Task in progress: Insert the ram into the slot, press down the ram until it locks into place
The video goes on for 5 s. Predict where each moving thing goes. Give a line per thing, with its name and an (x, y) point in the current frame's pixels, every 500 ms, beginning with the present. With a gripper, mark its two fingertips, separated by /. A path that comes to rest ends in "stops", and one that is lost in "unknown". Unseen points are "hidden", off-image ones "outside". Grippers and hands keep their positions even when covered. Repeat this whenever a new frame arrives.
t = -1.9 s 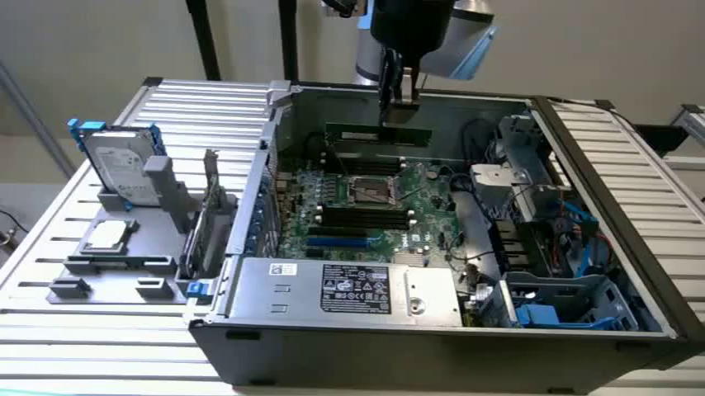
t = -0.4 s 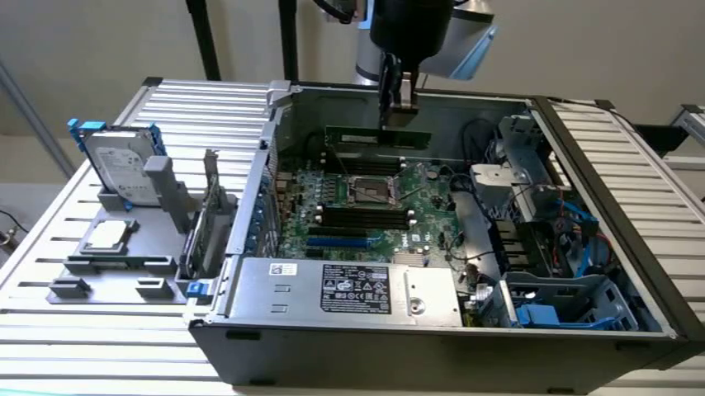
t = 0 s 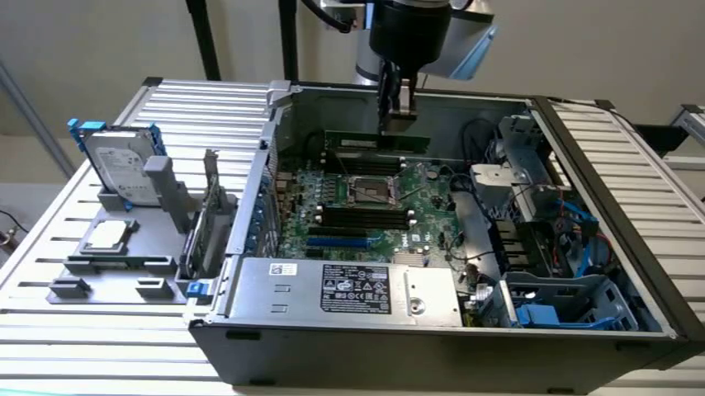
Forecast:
green RAM stick: (377, 142) (376, 148) (375, 153) (374, 158) (373, 164) (373, 171) (373, 177) (372, 183) (372, 189) (371, 195) (371, 200)
gripper: (384, 142)/(385, 144) (383, 148)/(384, 150) (382, 153)/(383, 155) (381, 159)/(382, 161) (381, 165)/(381, 167) (380, 172)/(380, 173) (379, 178)/(379, 180) (378, 184)/(379, 186) (378, 190)/(378, 191) (377, 194)/(377, 196) (377, 199)/(377, 201)

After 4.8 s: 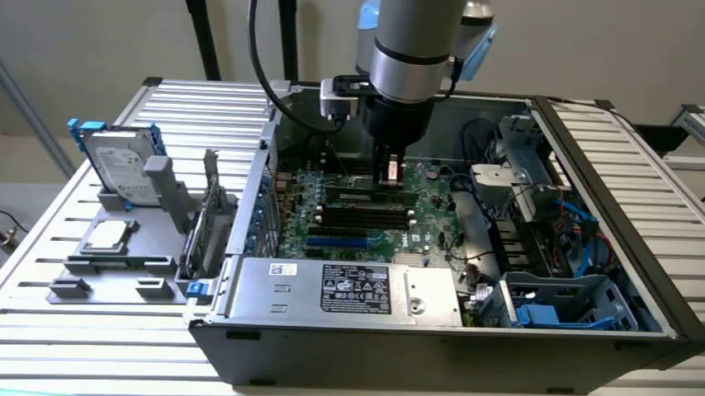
green RAM stick: (371, 198) (370, 203) (369, 207) (368, 210) (368, 211) stops
gripper: (377, 197)/(377, 199) (376, 202)/(376, 203) (374, 206)/(374, 208) (374, 210)/(374, 211) stops

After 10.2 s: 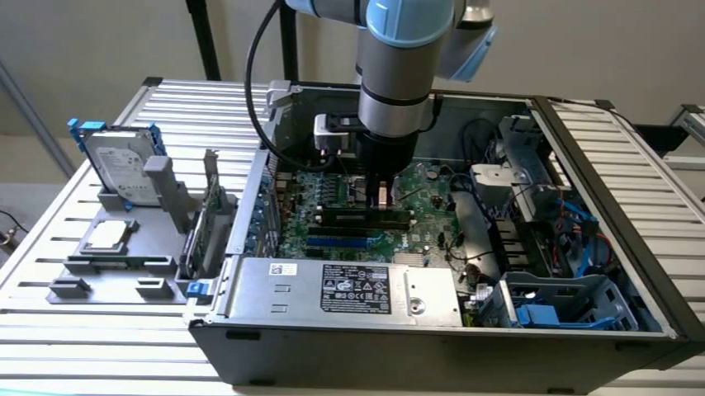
gripper: (370, 217)/(370, 219) (370, 217)/(370, 219) (370, 217)/(370, 218) (370, 217)/(370, 219) (370, 218)/(370, 219) (371, 211)/(371, 217) (372, 204)/(372, 210) (370, 204)/(370, 205) stops

